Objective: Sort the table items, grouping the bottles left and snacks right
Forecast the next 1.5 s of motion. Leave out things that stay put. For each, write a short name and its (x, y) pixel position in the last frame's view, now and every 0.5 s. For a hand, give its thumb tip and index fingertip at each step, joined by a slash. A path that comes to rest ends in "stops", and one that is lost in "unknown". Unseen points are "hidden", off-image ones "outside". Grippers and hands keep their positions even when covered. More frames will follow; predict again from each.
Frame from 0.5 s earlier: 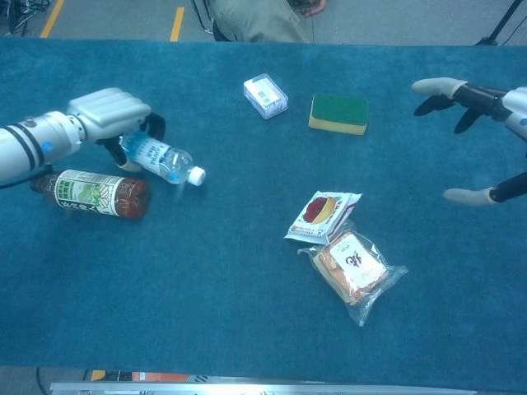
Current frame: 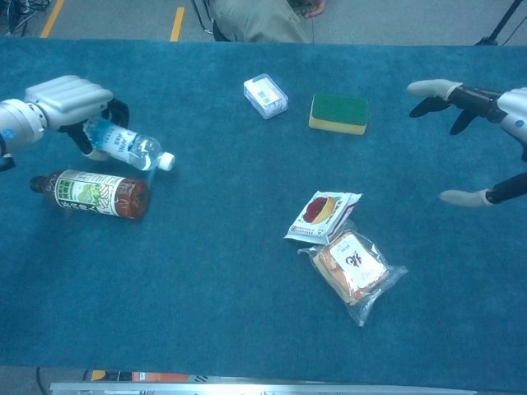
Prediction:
clear water bottle with blue label: (128, 145) (114, 157) stops
left robot hand: (105, 157)/(124, 129) (88, 167)/(121, 132) (82, 138)/(110, 95) (41, 108)/(54, 43)
right robot hand: (441, 196)/(408, 88) (438, 197)/(405, 91) (449, 189)/(418, 81) (500, 162)/(485, 54)

